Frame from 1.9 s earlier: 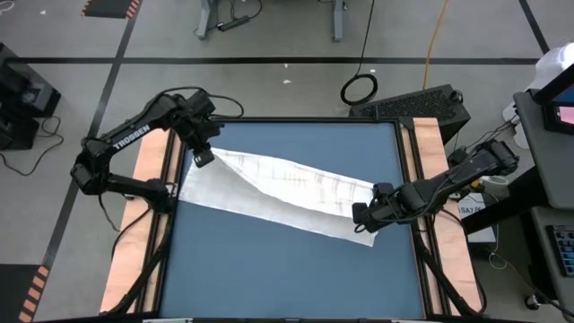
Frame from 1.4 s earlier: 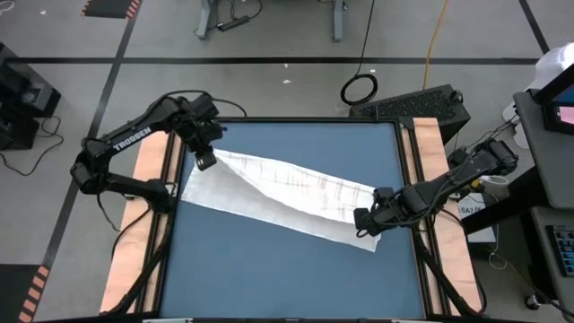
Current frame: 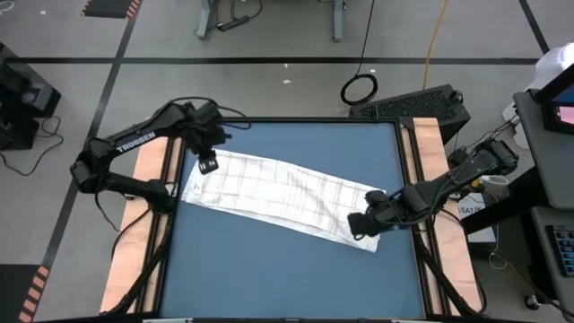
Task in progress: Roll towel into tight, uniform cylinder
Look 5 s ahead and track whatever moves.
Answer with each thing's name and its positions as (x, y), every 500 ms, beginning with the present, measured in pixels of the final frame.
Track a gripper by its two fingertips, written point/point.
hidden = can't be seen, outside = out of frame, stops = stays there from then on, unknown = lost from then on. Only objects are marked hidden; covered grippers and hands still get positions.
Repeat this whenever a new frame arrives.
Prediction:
white plaid towel: (284, 196) (284, 196) (284, 196) (294, 200) (303, 206) (306, 208) (306, 208) (306, 208) (306, 208) (302, 207) (297, 205)
robot's left gripper: (212, 154)/(214, 159) (215, 171)/(217, 176) (210, 178)/(212, 182) (226, 162)/(229, 166) (219, 174)/(222, 177) (206, 191)/(210, 194) (212, 193)/(216, 196) (213, 191)/(218, 194) (217, 189)/(217, 190) (208, 187)/(208, 187) (201, 182)/(201, 182)
robot's right gripper: (361, 228)/(369, 227) (346, 208)/(348, 207) (359, 199)/(359, 199) (373, 211)/(373, 211) (384, 221)/(384, 221) (383, 216)/(383, 216) (382, 216)/(382, 216) (380, 215)/(380, 215) (378, 215)/(378, 215) (377, 216)/(377, 216) (372, 217)/(372, 217)

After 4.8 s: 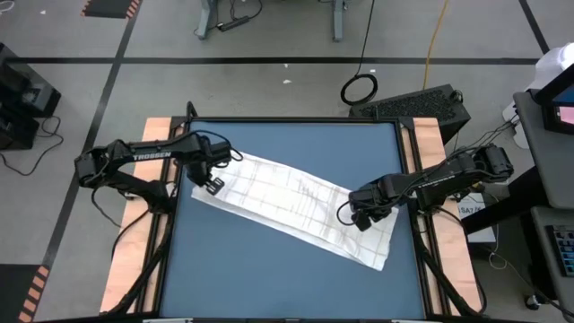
robot's left gripper: (201, 183)/(201, 183) (201, 181)/(201, 181) (197, 188)/(197, 188) (203, 190)/(205, 192) (222, 196)/(225, 205) (229, 199)/(229, 210) (204, 193)/(212, 201) (199, 194)/(207, 200) (194, 195)/(203, 201) (197, 198)/(200, 200) (201, 195)/(201, 196)
robot's right gripper: (375, 217)/(375, 217) (369, 217)/(369, 217) (360, 227)/(360, 227) (365, 231)/(365, 231) stops

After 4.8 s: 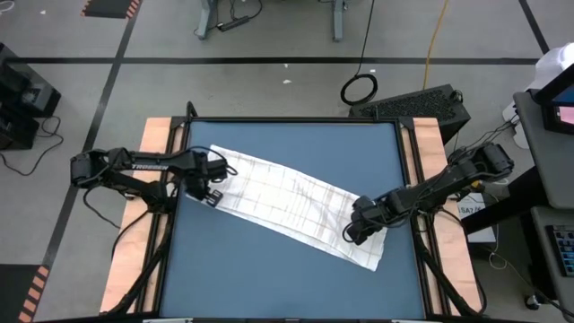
white plaid towel: (291, 205) (294, 209) (297, 214) (299, 218) stops
robot's left gripper: (200, 197)/(200, 197) (192, 195)/(192, 196) (196, 197)/(197, 198) (194, 207)/(195, 207) (196, 212)/(197, 212) (193, 211)/(197, 216) (203, 202)/(208, 207) (198, 215)/(204, 219) (198, 216)/(205, 220) (199, 215)/(199, 215) (198, 205)/(198, 205)
robot's right gripper: (362, 230)/(362, 230) (362, 233)/(362, 233) (374, 239)/(374, 239) (377, 242)/(377, 242) stops

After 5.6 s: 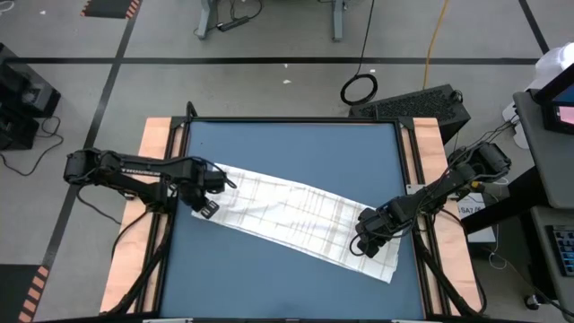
robot's left gripper: (194, 205)/(198, 209) (218, 191)/(223, 195) (228, 184)/(233, 188) (231, 181)/(235, 186) (235, 191)/(239, 196) (234, 190)/(237, 195) (235, 179)/(237, 185) (214, 188)/(216, 195) (207, 175)/(210, 181) (218, 173)/(221, 179) (220, 158)/(223, 164)
robot's right gripper: (376, 244)/(376, 244) (375, 245)/(375, 245) (377, 246)/(378, 245) (355, 246)/(358, 244) (327, 254)/(327, 254) (326, 263)/(326, 263) (329, 269)/(329, 269) (329, 269)/(329, 269) (329, 270)/(329, 270) stops

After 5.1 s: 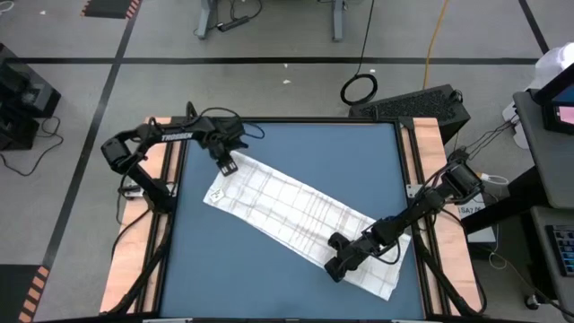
white plaid towel: (308, 224) (308, 224) (308, 224) (303, 218) (298, 215) stops
robot's left gripper: (222, 157)/(225, 163) (220, 177)/(223, 182) (226, 191)/(230, 195) (221, 180)/(226, 184) (222, 148)/(228, 152) (225, 174)/(231, 178) (218, 173)/(225, 176) (215, 156)/(222, 158) (238, 151)/(243, 154) (237, 163)/(241, 167) (246, 175)/(250, 179)
robot's right gripper: (330, 274)/(330, 274) (336, 276)/(336, 276) (327, 224)/(327, 224) (342, 218)/(342, 218) (336, 227)/(336, 227) (344, 221)/(344, 221) (343, 227)/(343, 227) (333, 218)/(333, 218) (350, 230)/(352, 230) (387, 239)/(395, 235) (389, 243)/(397, 237)

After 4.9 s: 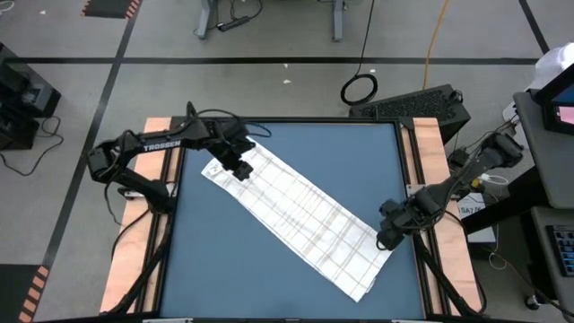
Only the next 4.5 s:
robot's left gripper: (245, 173)/(249, 176) (247, 179)/(251, 183) (247, 177)/(251, 181) (246, 177)/(250, 182) (239, 162)/(242, 166) (236, 135)/(239, 139) (243, 128)/(247, 132) (254, 114)/(258, 119) (281, 122)/(284, 129) (290, 154)/(291, 162)
robot's right gripper: (391, 240)/(398, 233) (389, 250)/(396, 244) (388, 252)/(392, 249) (389, 251)/(390, 250) (389, 250)/(390, 250) (389, 252)/(389, 252) (386, 255)/(386, 254) (386, 254)/(386, 254) (380, 240)/(380, 240) (386, 242)/(387, 242)

